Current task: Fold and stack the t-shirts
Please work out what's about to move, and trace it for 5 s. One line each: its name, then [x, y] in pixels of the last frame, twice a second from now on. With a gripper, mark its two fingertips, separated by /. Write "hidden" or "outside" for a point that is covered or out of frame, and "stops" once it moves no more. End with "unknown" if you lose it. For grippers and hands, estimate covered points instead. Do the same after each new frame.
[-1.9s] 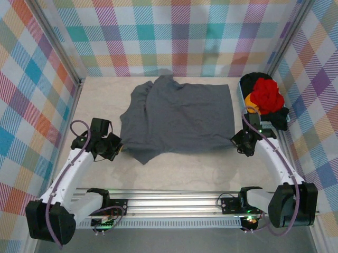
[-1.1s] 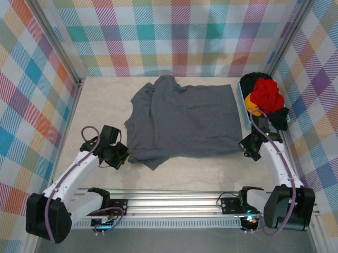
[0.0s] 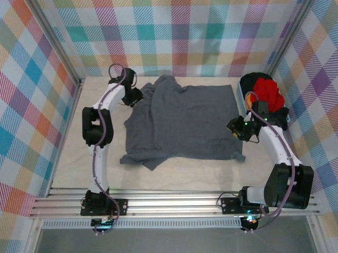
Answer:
gray t-shirt: [181, 123] [181, 122] [160, 121] [160, 121] [160, 121] [160, 121] [160, 121] [160, 121] [160, 121] [160, 119] [158, 107]
robot's left gripper: [135, 104]/[139, 100] [126, 109]/[128, 106] [111, 110]/[114, 105] [111, 152]/[118, 144] [102, 165]/[111, 151] [108, 153]/[112, 147] [110, 150]/[110, 150] [107, 144]/[107, 144] [107, 144]/[107, 144] [109, 128]/[109, 128] [98, 97]/[98, 97]
robot's right gripper: [228, 127]/[232, 132] [217, 126]/[222, 130] [211, 125]/[216, 129] [218, 144]/[224, 150] [217, 149]/[220, 156] [218, 150]/[220, 154] [221, 148]/[223, 153] [218, 149]/[220, 155] [218, 152]/[218, 152] [224, 131]/[224, 131] [232, 95]/[232, 96]

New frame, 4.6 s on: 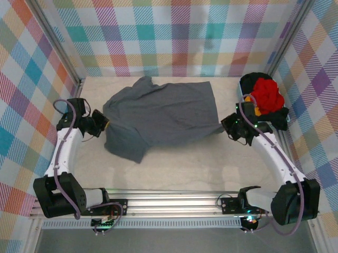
gray t-shirt: [160, 116] [157, 104] [158, 118] [151, 109] [161, 100] [167, 101] [169, 115] [171, 130] [172, 131] stops
robot's left gripper: [108, 122]/[108, 122] [93, 89]/[93, 89] [60, 82]/[60, 82] [86, 46]/[86, 46] [66, 15]/[66, 15] [122, 146]/[122, 146] [118, 144]/[118, 144] [116, 148]/[116, 148] [113, 150]/[113, 150] [105, 138]/[110, 128] [135, 91]/[138, 88]
robot's right gripper: [225, 125]/[225, 125] [236, 90]/[236, 90] [254, 83]/[254, 83] [232, 44]/[232, 44] [268, 20]/[268, 20] [229, 143]/[229, 143] [232, 145]/[232, 145] [238, 157]/[238, 157] [240, 163]/[240, 163] [242, 153]/[247, 160] [216, 125]/[221, 129]

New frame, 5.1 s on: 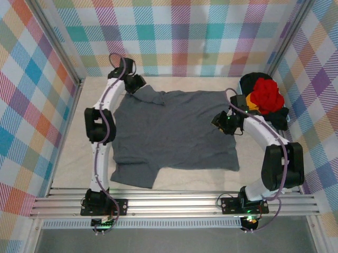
robot's left gripper: [137, 88]/[142, 84] [138, 91]/[144, 87] [138, 97]/[140, 95] [131, 104]/[135, 101] [131, 91]/[138, 88] [138, 93]/[145, 90] [141, 94]/[141, 93] [139, 86]/[139, 86] [120, 69]/[122, 67] [119, 87]/[124, 80] [134, 122]/[140, 117]
robot's right gripper: [214, 123]/[219, 128] [208, 124]/[213, 128] [209, 130]/[214, 134] [212, 135]/[217, 139] [213, 136]/[218, 140] [212, 136]/[217, 139] [212, 136]/[217, 139] [212, 136]/[217, 139] [211, 136]/[216, 139] [212, 128]/[217, 133] [211, 127]/[216, 131]

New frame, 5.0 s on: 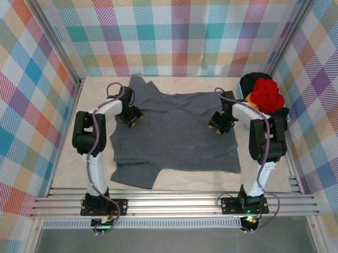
gray t-shirt: [172, 133] [172, 126] [172, 122] [172, 122] [172, 122] [172, 122] [172, 122] [172, 122] [173, 122] stops
robot's left gripper: [134, 123]/[140, 117] [135, 108]/[141, 103] [124, 114]/[133, 108] [114, 172]/[120, 167] [122, 177]/[124, 175] [121, 170]/[121, 170] [120, 171]/[120, 171] [120, 171]/[120, 171] [120, 172]/[120, 172] [117, 170]/[117, 170] [123, 143]/[123, 143]
robot's right gripper: [211, 127]/[216, 131] [210, 118]/[215, 122] [214, 111]/[221, 117] [218, 139]/[224, 144] [219, 143]/[225, 148] [233, 155]/[237, 160] [233, 152]/[236, 157] [231, 155]/[234, 160] [234, 155]/[234, 155] [240, 160]/[240, 160] [239, 149]/[240, 149]

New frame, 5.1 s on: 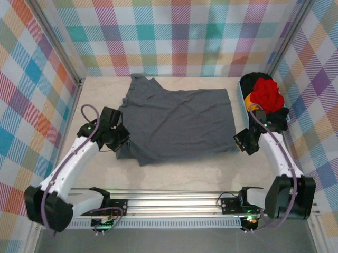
gray t-shirt: [175, 123] [175, 119] [175, 115] [175, 115] [175, 115] [175, 115] [175, 115] [175, 115] [175, 115] [175, 115] [173, 117]
robot's left gripper: [125, 139]/[125, 139] [125, 117]/[125, 117] [124, 111]/[124, 111] [126, 110]/[126, 110] [118, 129]/[125, 123] [125, 150]/[129, 141] [124, 146]/[127, 141] [123, 145]/[125, 142] [121, 141]/[123, 138] [122, 137]/[122, 136] [115, 136]/[116, 136]
robot's right gripper: [239, 146]/[239, 146] [238, 133]/[238, 133] [237, 126]/[237, 126] [233, 123]/[233, 123] [234, 121]/[240, 126] [236, 144]/[240, 151] [235, 144]/[237, 150] [234, 146]/[236, 150] [233, 141]/[235, 146] [234, 141]/[235, 143] [238, 139]/[238, 139]

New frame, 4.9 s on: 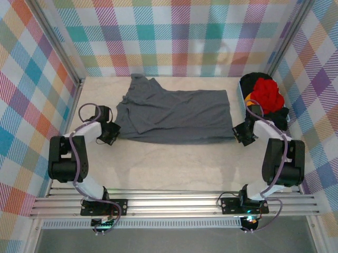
gray t-shirt: [174, 114] [170, 126] [170, 127] [170, 128] [170, 129] stops
robot's left gripper: [116, 136]/[116, 136] [113, 153]/[113, 153] [110, 154]/[115, 147] [133, 147]/[137, 141] [135, 151]/[139, 146] [139, 140]/[139, 140] [151, 123]/[151, 123] [137, 130]/[144, 126] [114, 155]/[117, 151] [108, 147]/[111, 144] [108, 163]/[110, 160]
robot's right gripper: [238, 138]/[238, 138] [237, 157]/[237, 157] [240, 152]/[243, 158] [210, 132]/[217, 138] [207, 133]/[214, 138] [207, 133]/[214, 138] [207, 133]/[214, 138] [209, 137]/[215, 142] [218, 150]/[223, 156] [222, 153]/[227, 158] [223, 156]/[230, 161]

